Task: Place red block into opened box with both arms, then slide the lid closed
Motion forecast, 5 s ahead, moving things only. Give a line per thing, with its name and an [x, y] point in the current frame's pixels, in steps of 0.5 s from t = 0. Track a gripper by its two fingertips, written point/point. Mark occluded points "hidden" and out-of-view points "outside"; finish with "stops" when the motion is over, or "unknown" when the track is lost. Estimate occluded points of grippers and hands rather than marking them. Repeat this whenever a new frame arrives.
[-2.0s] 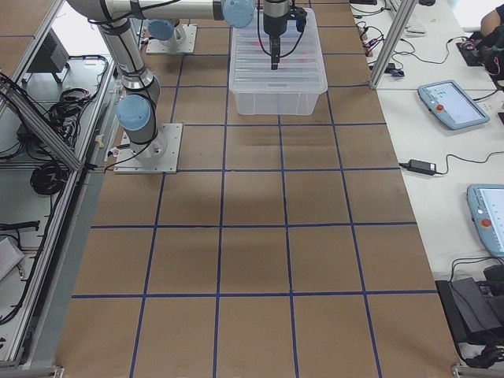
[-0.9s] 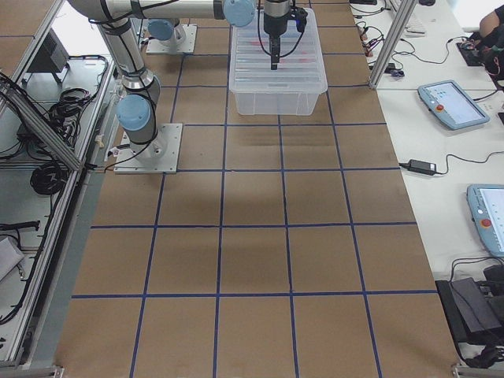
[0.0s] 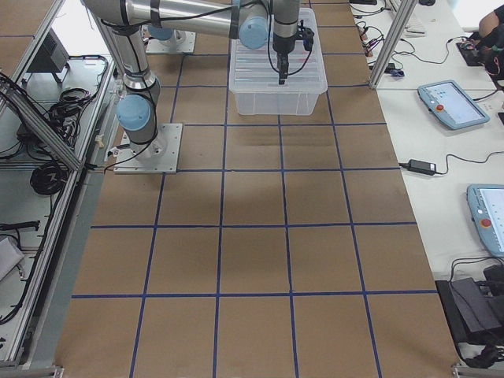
clear plastic box lid: [277, 48] [277, 50] [278, 56] [278, 64] [279, 73] stops
robot's left gripper: outside outside outside outside [268, 4]/[272, 9] [267, 12]/[271, 18] [267, 17]/[270, 24] [267, 20]/[270, 26] [270, 19]/[271, 22] outside outside
robot's right gripper: [280, 81]/[282, 96] [280, 90]/[282, 104] [282, 103]/[284, 117] [284, 115]/[284, 130] [284, 123]/[284, 138] [284, 124]/[284, 139] [283, 123]/[283, 138] [283, 118]/[283, 133] [287, 81]/[288, 96] [280, 57]/[280, 72] [278, 55]/[278, 70]

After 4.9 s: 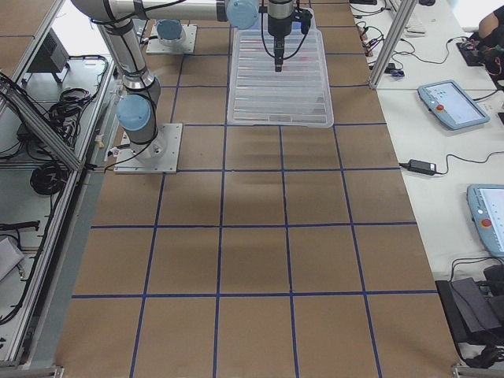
robot's left gripper: outside [276, 13]/[278, 16] [278, 29]/[279, 32] [278, 33]/[279, 36] [277, 39]/[278, 42] [277, 40]/[279, 44] [281, 21]/[284, 30] [278, 1]/[281, 10] outside outside outside

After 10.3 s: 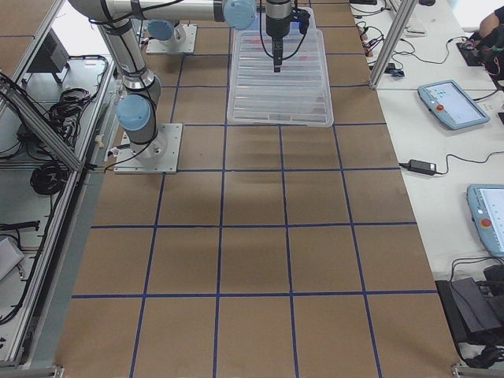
clear plastic box lid: [279, 76] [279, 76] [279, 76] [279, 76] [279, 76] [279, 74] [280, 68] [280, 61] [280, 50] stops
robot's right gripper: [276, 56]/[277, 71] [276, 56]/[277, 71] [277, 59]/[278, 74] [281, 96]/[283, 113] [273, 124]/[274, 142] [270, 128]/[271, 147] [271, 125]/[272, 144] [273, 110]/[274, 127] [273, 97]/[277, 114] [275, 91]/[280, 107] [282, 84]/[287, 100]

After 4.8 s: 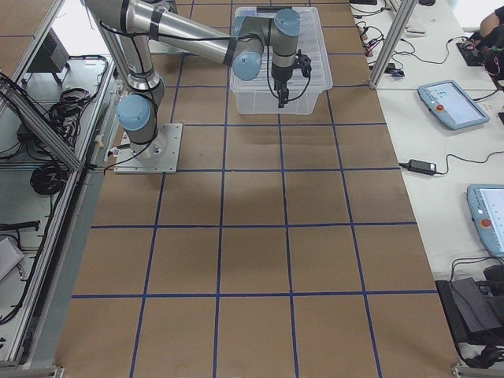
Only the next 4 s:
robot's right gripper: [278, 89]/[282, 106] [284, 65]/[288, 82] [278, 38]/[281, 54] stops

